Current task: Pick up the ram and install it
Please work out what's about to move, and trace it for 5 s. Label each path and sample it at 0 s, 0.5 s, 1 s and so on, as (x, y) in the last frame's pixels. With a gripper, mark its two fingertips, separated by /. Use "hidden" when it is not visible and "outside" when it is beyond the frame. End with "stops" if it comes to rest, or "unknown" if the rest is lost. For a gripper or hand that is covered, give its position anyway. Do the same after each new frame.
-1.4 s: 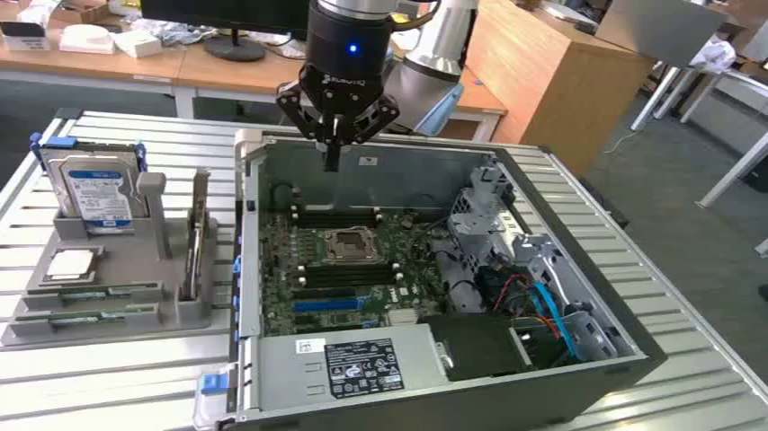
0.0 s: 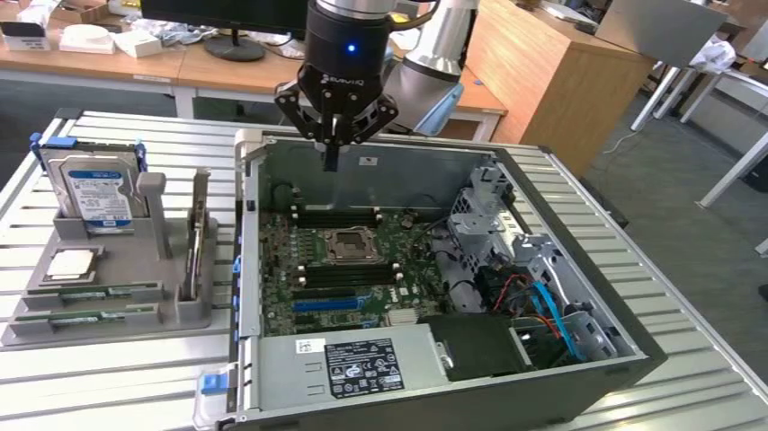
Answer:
black two-finger gripper: (328, 170)/(334, 170) (318, 170)/(324, 170) (308, 170)/(315, 170) (299, 170)/(306, 170) (289, 170)/(296, 170) (279, 169)/(286, 169) (272, 169)/(279, 169) (266, 169)/(274, 169) (263, 169)/(270, 169) (259, 169)/(266, 169) (254, 169)/(262, 169)

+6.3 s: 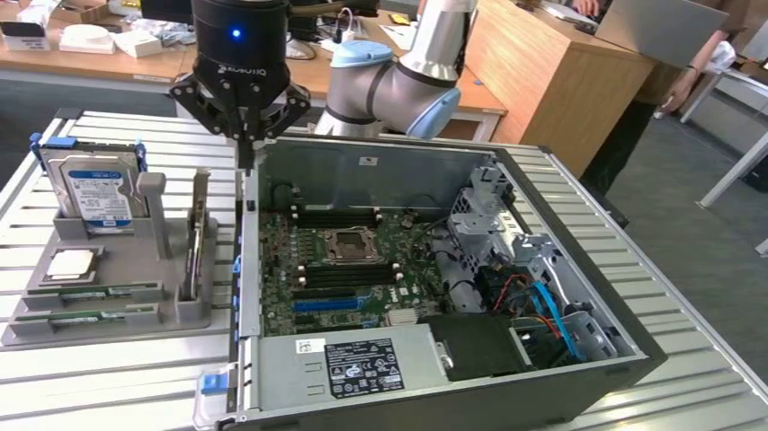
black two-finger gripper: (242, 168)/(250, 168) (233, 168)/(242, 168) (224, 168)/(232, 168) (214, 167)/(223, 167) (205, 166)/(213, 166) (193, 166)/(202, 166) (181, 166)/(189, 166) (168, 166)/(177, 166) (155, 166)/(164, 166) (142, 165)/(152, 165) (128, 165)/(138, 165)

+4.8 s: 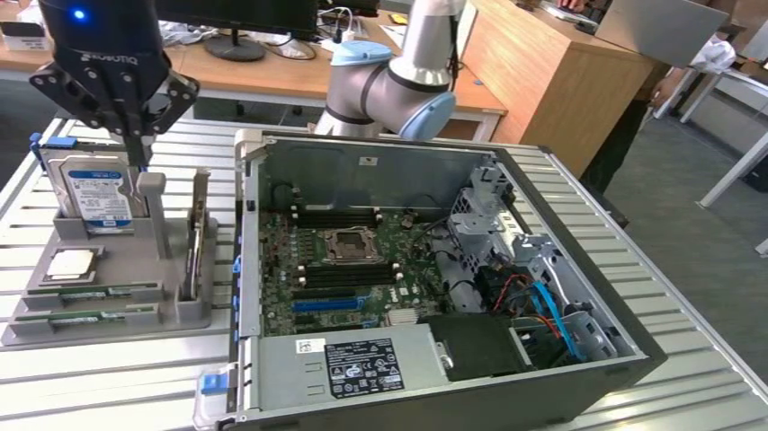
black two-finger gripper: (134, 165)/(144, 165) (121, 165)/(131, 165) (108, 165)/(119, 165) (95, 165)/(106, 165) (86, 165)/(97, 165) (78, 165)/(89, 165) (70, 165)/(82, 165) (63, 165)/(75, 165) stops

